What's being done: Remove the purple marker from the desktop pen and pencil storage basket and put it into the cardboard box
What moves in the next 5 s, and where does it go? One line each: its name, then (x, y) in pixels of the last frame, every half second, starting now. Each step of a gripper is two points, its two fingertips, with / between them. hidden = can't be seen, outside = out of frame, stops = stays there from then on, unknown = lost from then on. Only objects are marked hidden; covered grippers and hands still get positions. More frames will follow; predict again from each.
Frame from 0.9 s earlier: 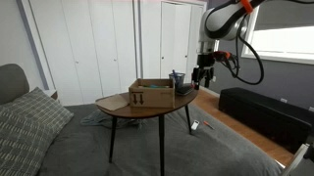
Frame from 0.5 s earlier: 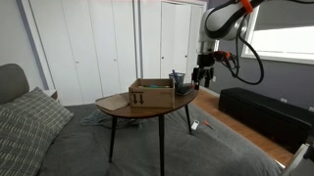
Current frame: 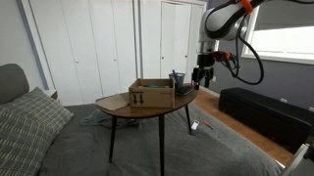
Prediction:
purple marker: (176, 78) (176, 78) (176, 78) (176, 78) (176, 78) (176, 78) (176, 78) (176, 77) (173, 75) (168, 66) (163, 60)
gripper: (206, 87)/(197, 89) (195, 75)/(185, 76) (182, 58)/(171, 59) (184, 59)/(173, 60) (183, 64)/(172, 66) (181, 67)/(171, 69) (177, 70)/(170, 71) (175, 71)/(171, 71) (173, 70)/(170, 70) (167, 60)/(165, 60) (162, 51)/(160, 51)

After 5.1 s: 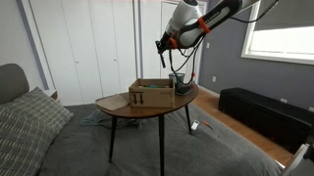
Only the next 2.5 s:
purple marker: (162, 59) (151, 74) (147, 81) (143, 87) stops
gripper: (161, 52)/(159, 52) (149, 67)/(147, 66) (150, 75)/(146, 75) (157, 62)/(147, 60) (185, 43)/(171, 42) (205, 37)/(191, 37)

